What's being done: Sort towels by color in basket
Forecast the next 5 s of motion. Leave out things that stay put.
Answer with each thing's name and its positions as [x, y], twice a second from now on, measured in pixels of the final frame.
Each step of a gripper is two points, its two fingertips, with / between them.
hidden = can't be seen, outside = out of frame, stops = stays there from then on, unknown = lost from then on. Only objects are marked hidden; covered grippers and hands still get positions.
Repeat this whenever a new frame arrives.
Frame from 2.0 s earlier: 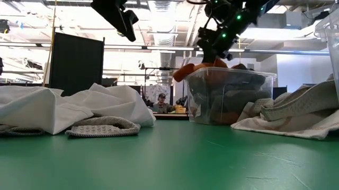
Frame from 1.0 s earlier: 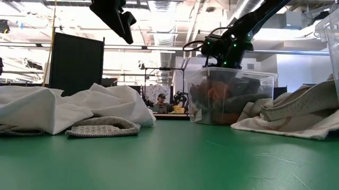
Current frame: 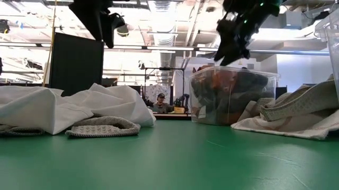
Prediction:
white towel with writing: [109, 105] [109, 105] [109, 105] [116, 108] [120, 107] [140, 78] [146, 55] [135, 49] [121, 46] [104, 46] [106, 55]
large white towel: [37, 109] [37, 109] [37, 109] [41, 109] [44, 109] stops
grey waffle towel: [79, 127] [79, 127] [79, 127] [86, 126] [91, 124] [92, 123] stops
left gripper: [100, 42]/[111, 48] [74, 31]/[92, 40] [81, 74]/[100, 73] [94, 100]/[109, 98] [106, 104]/[115, 102] [126, 62]/[131, 60] [136, 30]/[141, 28] [135, 18]/[141, 16] [128, 11]/[133, 9] [112, 12]/[117, 9] [109, 9]/[122, 5]
right gripper: [215, 61]/[221, 66] [216, 25]/[218, 36] [215, 4]/[213, 18] [202, 16]/[202, 28] [195, 21]/[196, 33] [185, 14]/[187, 21] [171, 10]/[175, 16] [157, 14]/[163, 23] [141, 17]/[151, 27] [122, 20]/[139, 30] [130, 26]/[136, 30]

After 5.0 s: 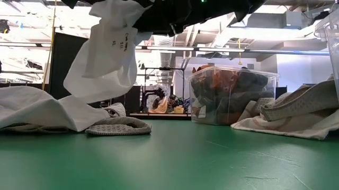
white towel with writing: [106, 55] [149, 50] [266, 22] hidden hidden hidden hidden hidden hidden hidden hidden
left gripper: [109, 9]/[122, 5] [123, 9]/[132, 0] [107, 25]/[112, 19] [82, 33]/[103, 42] [82, 37]/[103, 45] [81, 37]/[104, 45] [63, 44]/[88, 52] [45, 51]/[72, 59] [21, 65]/[51, 73] [4, 98]/[27, 100] [7, 106]/[19, 104]
right gripper: [130, 26]/[136, 30] [167, 21]/[171, 24] outside outside outside outside outside outside outside outside outside

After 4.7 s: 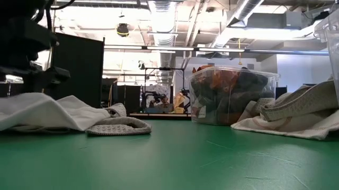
large white towel: [47, 112] [48, 111] [54, 60] [102, 78] [104, 84] [110, 91] [121, 98] [132, 105] [133, 103] [140, 58] [189, 27]
grey waffle towel: [93, 122] [95, 122] [95, 121] [99, 120] [101, 119] [103, 119] [105, 118] [108, 118] stops
left gripper: [5, 108]/[24, 107] [8, 105]/[16, 103] outside outside [71, 53]/[79, 50] [77, 78]/[86, 74] [92, 95]/[101, 88] [108, 111]/[117, 103] [101, 115]/[115, 103] [74, 73]/[97, 72] [62, 71]/[91, 73]
right gripper: outside outside [181, 11]/[184, 16] [186, 12]/[189, 17] [190, 1]/[196, 3] [171, 37]/[179, 43] [154, 84]/[163, 90] [137, 131]/[148, 137] [148, 124]/[154, 131] [162, 35]/[167, 39] outside

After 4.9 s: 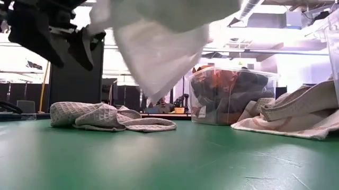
white towel with writing: hidden hidden hidden hidden hidden [335, 111] [332, 110] [329, 109] [325, 108] stops
large white towel: [162, 29] [265, 22] [330, 25] [335, 39] [335, 45] [330, 55] [327, 57] [324, 59] [321, 61] stops
clear plastic bin for light towels: [332, 58] [332, 58] [332, 58] [332, 58] [332, 58] [329, 64] [325, 66] [322, 68] [319, 70] stops
left gripper: [63, 67]/[91, 70] [61, 81]/[90, 82] [60, 90]/[90, 89] [60, 89]/[90, 89] [59, 90]/[90, 89] [57, 92]/[88, 91] [56, 92]/[87, 91] [55, 93]/[86, 92] [55, 94]/[84, 93] [70, 96]/[95, 95] [84, 102]/[107, 99]

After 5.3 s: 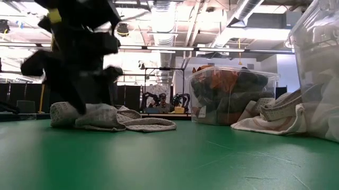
grey waffle towel: [110, 118] [125, 118] [133, 116] [188, 31] hidden hidden [288, 6] [291, 16] [291, 17] stops
left gripper: [84, 114]/[110, 109] [105, 121]/[115, 117] [116, 121]/[122, 117] [172, 11]/[179, 8] outside outside outside [283, 8]/[289, 5] [283, 10]/[289, 7] stops

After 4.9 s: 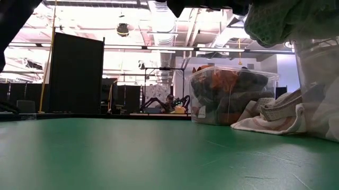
white towel with writing: [325, 108] [325, 108] [325, 109] [325, 111] [326, 114] [326, 114] [326, 114] [326, 114] [327, 115] stops
large white towel: [320, 63] [319, 65] [320, 66] [320, 70] [322, 75] [322, 75] [322, 75] [322, 76] [324, 80] [325, 88] [325, 90]
grey waffle towel: [291, 19] [290, 21] [303, 16] [325, 31] [331, 48] [331, 52] [331, 53] [331, 54] [333, 59] [335, 66] hidden
left gripper: [283, 13]/[289, 10] [283, 9]/[291, 6] outside outside outside [109, 0]/[136, 15] [109, 0]/[136, 15] [103, 9]/[132, 24] [91, 31]/[122, 44] [89, 44]/[120, 55] [90, 44]/[121, 55]

